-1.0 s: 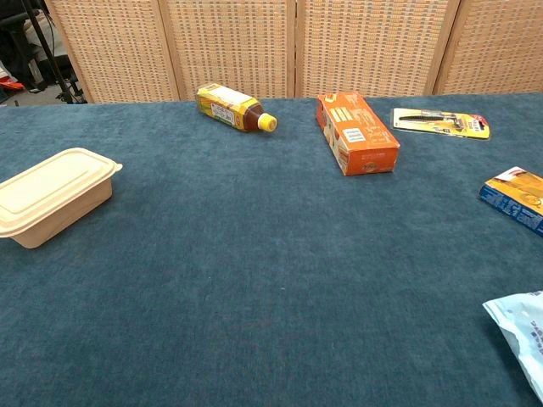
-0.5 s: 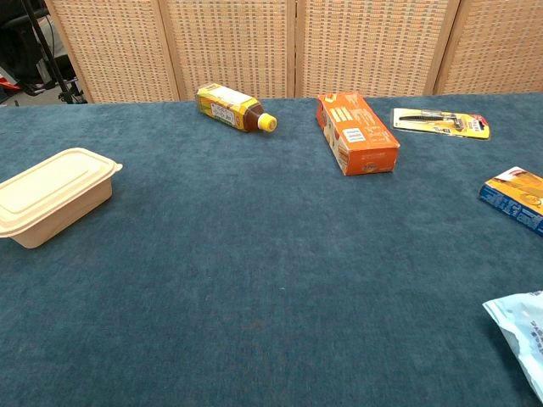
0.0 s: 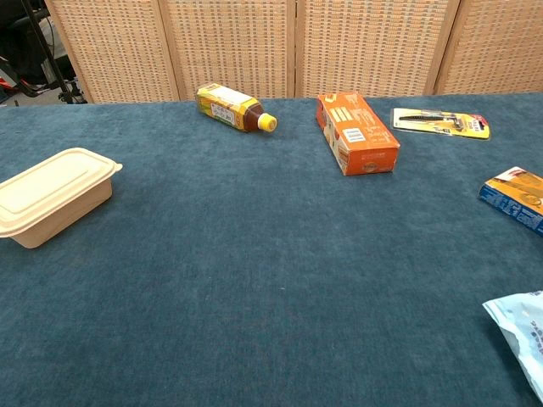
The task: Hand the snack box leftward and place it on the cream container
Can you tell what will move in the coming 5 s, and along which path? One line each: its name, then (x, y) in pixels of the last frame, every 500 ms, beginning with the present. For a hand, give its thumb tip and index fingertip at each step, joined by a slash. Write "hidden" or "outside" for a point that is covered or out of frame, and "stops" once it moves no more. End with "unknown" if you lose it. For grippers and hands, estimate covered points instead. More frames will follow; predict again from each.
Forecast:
yellow and blue snack box: (535, 203) (535, 203) (536, 202) (535, 190) (472, 157) (369, 149) (323, 221) (323, 221) (323, 221) (323, 221) (324, 213)
left robot hand: outside outside outside outside outside outside outside outside (212, 246)/(267, 152) (255, 250)/(301, 164) (300, 242)/(321, 189)
right robot hand: outside (535, 216)/(502, 145) (539, 219)/(518, 157) (535, 206)/(513, 152) (465, 179)/(437, 111) (366, 171)/(319, 92) (367, 201)/(309, 109) (524, 128)/(477, 7) outside outside outside

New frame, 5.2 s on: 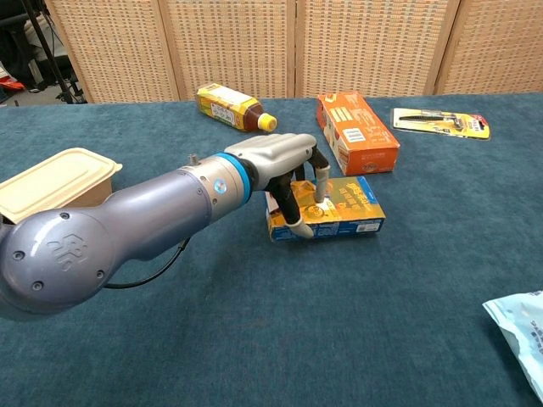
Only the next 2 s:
yellow and blue snack box: (325, 208) (189, 156) (28, 133) (29, 162) (44, 178)
left robot hand: (311, 235)/(319, 201) (172, 182)/(177, 148) (17, 152)/(16, 118) outside outside

